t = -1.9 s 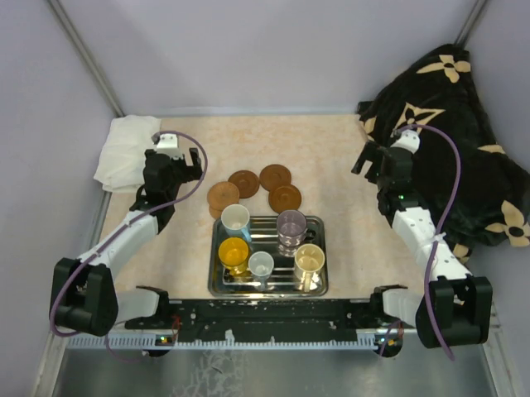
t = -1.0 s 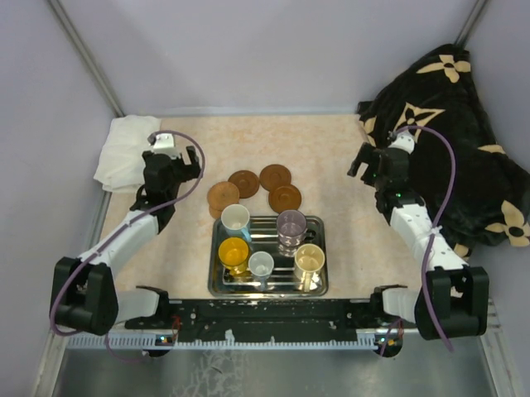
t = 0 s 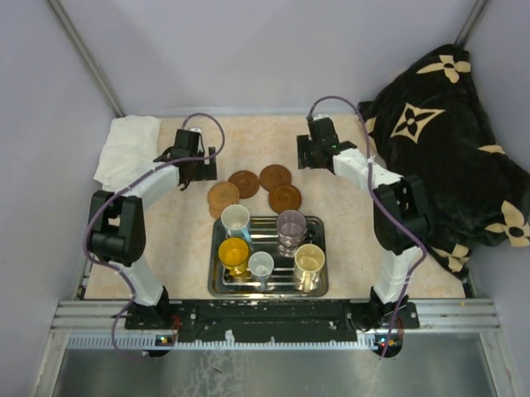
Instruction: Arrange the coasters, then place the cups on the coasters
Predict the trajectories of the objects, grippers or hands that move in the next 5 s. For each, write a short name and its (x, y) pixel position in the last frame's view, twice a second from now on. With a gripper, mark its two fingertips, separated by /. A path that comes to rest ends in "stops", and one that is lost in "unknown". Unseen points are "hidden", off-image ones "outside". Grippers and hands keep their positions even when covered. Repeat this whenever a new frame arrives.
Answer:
dark brown wooden coaster: (285, 198) (285, 198) (283, 198) (279, 198) (274, 198) (272, 198) (271, 198) (261, 200) stops
robot's left gripper: (188, 176)/(212, 175) (189, 176)/(214, 174) (190, 175)/(214, 174) (189, 175)/(214, 174) (189, 175)/(213, 174) (186, 175)/(211, 173) (186, 175)/(211, 173) (187, 175)/(212, 174) (189, 179)/(214, 176) (197, 166)/(220, 164) (209, 148)/(230, 147)
robot's right gripper: (302, 163)/(319, 161) (289, 189)/(304, 186) (287, 193)/(298, 191) (292, 190)/(292, 190) (284, 183)/(299, 180) (274, 186)/(291, 181) (275, 198)/(290, 195) (279, 199)/(280, 199) (281, 197)/(287, 195) (269, 155)/(269, 155) (283, 153)/(283, 153)

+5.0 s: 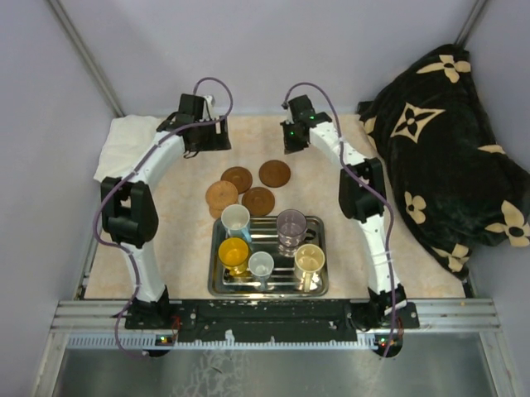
dark brown wooden coaster: (274, 174) (274, 174) (274, 174) (276, 174) (298, 179) (318, 178) (330, 177) (337, 184) (338, 184) (338, 184) hidden
robot's left gripper: (210, 149)/(231, 147) (226, 170)/(240, 171) (232, 177)/(247, 177) (232, 179)/(249, 180) (232, 179)/(249, 180) (232, 178)/(249, 180) (232, 178)/(249, 179) (232, 175)/(249, 177) (226, 175)/(246, 177) (210, 179)/(233, 176) (205, 176)/(228, 171)
robot's right gripper: (284, 154)/(284, 154) (273, 171)/(273, 171) (283, 175)/(283, 175) (288, 175)/(288, 175) (309, 178)/(309, 178) (331, 177)/(331, 177) (343, 179)/(343, 179) (349, 185)/(349, 185) (317, 147)/(318, 147) (281, 182)/(281, 182) (265, 195)/(270, 194)

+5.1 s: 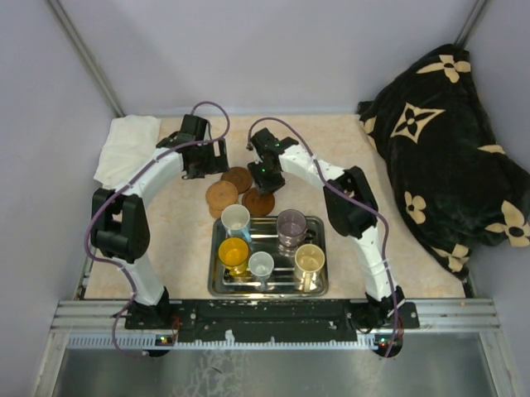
dark brown wooden coaster: (258, 201) (258, 201) (260, 201) (267, 195) (284, 178) (287, 178) (289, 178) (297, 182) stops
robot's right gripper: (260, 197)/(270, 193) (258, 199)/(271, 193) (262, 198)/(278, 191) (275, 189)/(291, 184) (291, 176)/(305, 173) (295, 177)/(306, 175) (297, 179)/(308, 177) (304, 181)/(319, 178) (286, 149)/(303, 146) (258, 176)/(272, 170) (263, 172)/(278, 167)

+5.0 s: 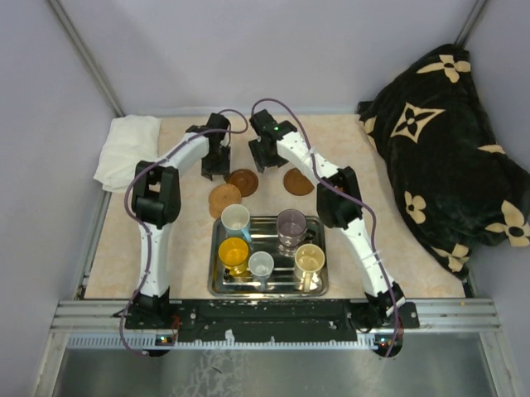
dark brown wooden coaster: (243, 183) (251, 184) (257, 184) stops
light tan coaster: (225, 198) (229, 199) (229, 199) (229, 199) (229, 199) (229, 199) (224, 198) (213, 189) (206, 178) (198, 177) (188, 189)
light tan coaster: (224, 206) (224, 206) (224, 206) (224, 206) (224, 206) (224, 206) (221, 205) (212, 201) stops
robot's left gripper: (213, 181)/(225, 181) (221, 183)/(235, 183) (228, 181)/(242, 181) (210, 183)/(233, 183) (212, 195)/(237, 195) (213, 201)/(238, 203) (207, 200)/(231, 199) (194, 192)/(213, 188) (187, 183)/(208, 177) (173, 186)/(192, 176) (164, 202)/(185, 191)
robot's right gripper: (264, 172)/(278, 166) (270, 173)/(283, 169) (270, 170)/(284, 165) (270, 168)/(286, 163) (264, 169)/(288, 161) stops

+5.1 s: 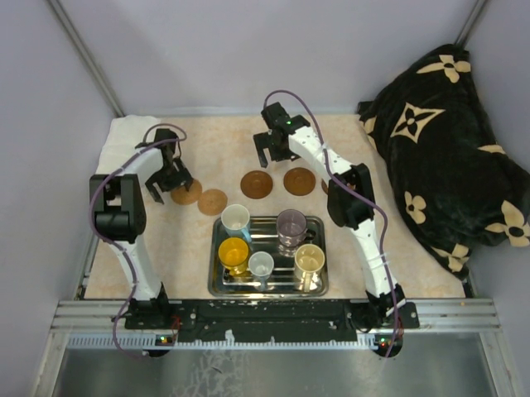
light tan coaster: (212, 202) (212, 202) (212, 202) (215, 198) (220, 184) stops
robot's left gripper: (164, 202)/(185, 190) (170, 191)/(191, 179) (191, 203)/(202, 199) (201, 204)/(213, 202) (206, 189)/(219, 185) (206, 187)/(218, 184) (204, 190)/(216, 186) (203, 191)/(217, 187) (197, 183)/(216, 176) (198, 184)/(217, 176) (202, 184)/(222, 178)
robot's right gripper: (266, 166)/(291, 160) (268, 168)/(293, 161) (270, 167)/(290, 162) (282, 163)/(282, 163) (287, 159)/(288, 159) (290, 158)/(290, 158) (297, 151)/(297, 151) (304, 131)/(305, 131) (300, 141)/(315, 139) (296, 144)/(297, 144) (281, 141)/(289, 140)

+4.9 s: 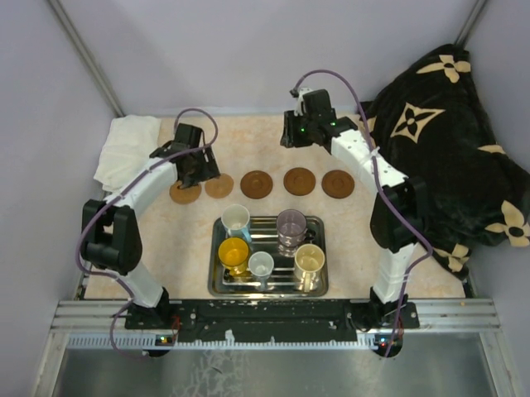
light blue mug: (236, 222) (236, 222) (236, 222) (236, 222) (236, 222) (236, 222) (236, 222) (236, 222) (236, 222) (236, 221) (227, 200)
robot's left gripper: (199, 183)/(218, 176) (203, 183)/(222, 179) (200, 177)/(222, 171) (187, 151)/(215, 148) (162, 166)/(184, 157) (166, 169)/(178, 163) (165, 177)/(177, 172) (162, 178)/(178, 170) (162, 179)/(175, 172) stops
robot's right gripper: (282, 143)/(289, 142) (287, 147)/(297, 144) (275, 146)/(285, 143) (253, 117)/(258, 116) (243, 193)/(253, 185) (253, 198)/(270, 188) (245, 204)/(259, 195) (240, 211)/(252, 202) (238, 216)/(249, 208) (243, 216)/(244, 215) (231, 183)/(233, 182)

